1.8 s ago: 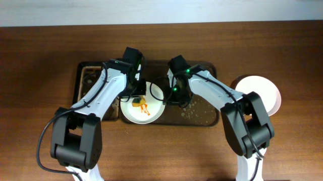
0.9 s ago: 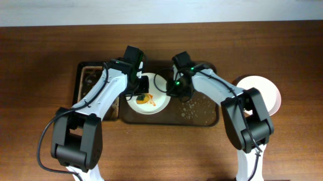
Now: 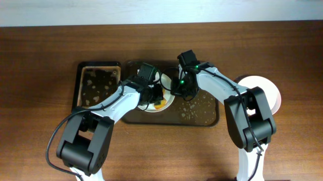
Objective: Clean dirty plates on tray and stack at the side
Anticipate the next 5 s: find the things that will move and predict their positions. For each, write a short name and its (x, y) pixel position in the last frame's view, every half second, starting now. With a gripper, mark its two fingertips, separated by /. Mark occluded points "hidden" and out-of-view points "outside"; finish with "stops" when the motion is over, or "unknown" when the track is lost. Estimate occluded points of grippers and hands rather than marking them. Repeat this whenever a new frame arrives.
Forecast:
white plate with sauce stain: (153, 92) (153, 92) (154, 93) (154, 92) (154, 93) (153, 93) (153, 94) (152, 94) (163, 89) (172, 82) (179, 71)
yellow and green sponge: (159, 100) (150, 90) (155, 96) (155, 94) (156, 93) (156, 91) (142, 91) (134, 85) (112, 87) (106, 89) (105, 89)
robot's left gripper: (158, 97)/(158, 97) (147, 86)/(147, 86) (155, 92)/(155, 92) (158, 98)/(158, 98) (151, 81)/(151, 81) (157, 90)/(157, 90) (138, 89)/(138, 89) (132, 82)/(132, 82) (110, 85)/(110, 85) (102, 86)/(102, 86) (102, 86)/(102, 86)
robot's right gripper: (173, 94)/(173, 94) (173, 95)/(173, 95) (173, 95)/(174, 96) (174, 96)/(174, 96) (174, 96)/(174, 96) (174, 96)/(174, 96) (174, 96)/(174, 96) (173, 97)/(173, 97) (182, 92)/(182, 92) (191, 73)/(191, 73) (203, 66)/(203, 66)

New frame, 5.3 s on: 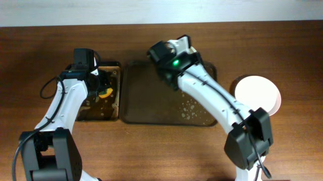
white plate with sauce stain: (183, 64) (184, 63) (212, 69) (251, 77) (258, 95) stops
robot's left gripper: (102, 86)/(102, 86) (102, 85)/(102, 85) (99, 78)/(99, 78) (108, 87)/(108, 87) (107, 88)/(110, 88) (101, 86)/(116, 87) (110, 83)/(110, 83) (102, 91)/(115, 90) (106, 89)/(108, 89) (104, 84)/(106, 84) (105, 95)/(106, 95)
robot's right gripper: (200, 60)/(200, 60) (191, 57)/(192, 57) (237, 65)/(237, 65) (275, 85)/(276, 85) (267, 97)/(281, 109) (233, 87)/(247, 94) (226, 87)/(239, 93) stops

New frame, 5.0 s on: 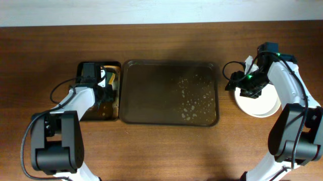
robot's left gripper: (105, 95)/(106, 95) (97, 72)/(100, 72) (106, 77)/(110, 76) (106, 80)/(108, 80) (94, 89)/(113, 87) (87, 96)/(112, 93) (79, 104)/(107, 102) (73, 116)/(102, 114) stops
robot's right gripper: (226, 89)/(239, 94) (226, 89)/(239, 94) (226, 90)/(239, 95) (226, 90)/(239, 95) (219, 89)/(238, 93) (214, 77)/(238, 78) (226, 93)/(253, 93) (228, 95)/(255, 95) (225, 95)/(252, 95) (231, 106)/(258, 104) (232, 108)/(260, 107)

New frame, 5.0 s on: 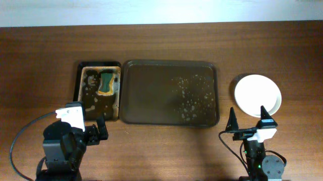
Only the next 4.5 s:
robot's left gripper: (73, 117)/(102, 114) (73, 117)/(102, 114) (73, 117)/(102, 114) (73, 116)/(102, 113) (76, 112)/(104, 111) (80, 116)/(108, 115) stops
robot's right gripper: (232, 108)/(260, 107) (226, 114)/(253, 110) stops

